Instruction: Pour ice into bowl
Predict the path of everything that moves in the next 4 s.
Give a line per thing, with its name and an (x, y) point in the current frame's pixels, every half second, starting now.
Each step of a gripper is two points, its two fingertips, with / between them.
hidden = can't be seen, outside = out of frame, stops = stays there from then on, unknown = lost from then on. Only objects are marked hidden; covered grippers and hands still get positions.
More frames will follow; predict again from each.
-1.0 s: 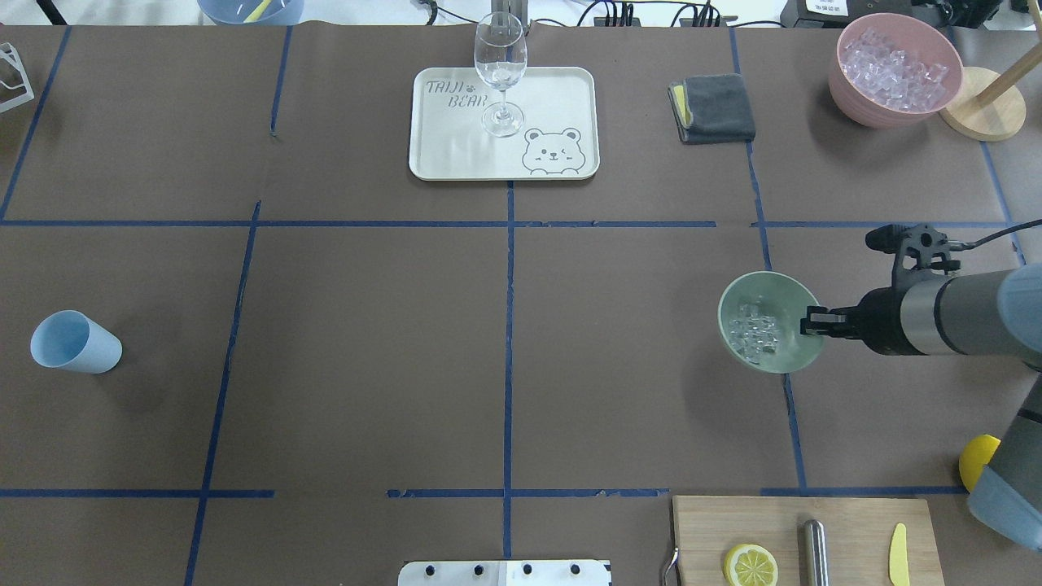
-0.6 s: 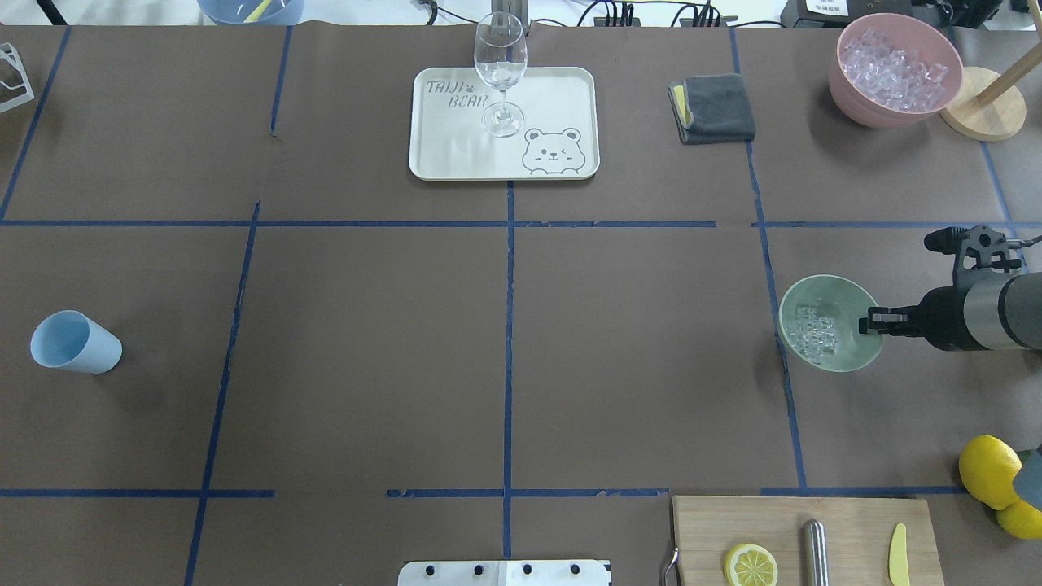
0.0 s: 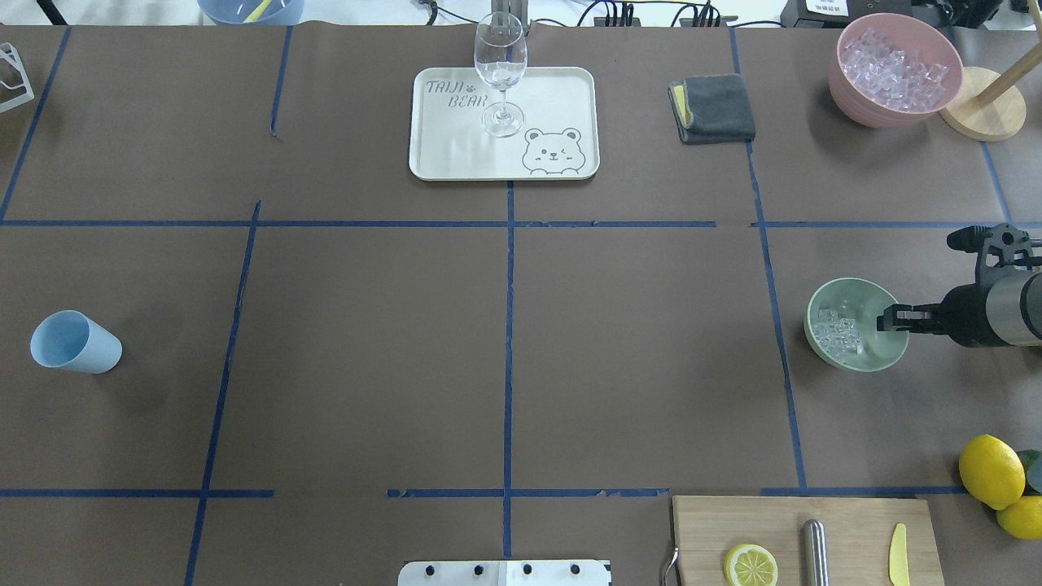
robot's right gripper: (884, 324)/(893, 325) (896, 308)/(946, 315) (1014, 277)/outside outside outside outside outside outside outside

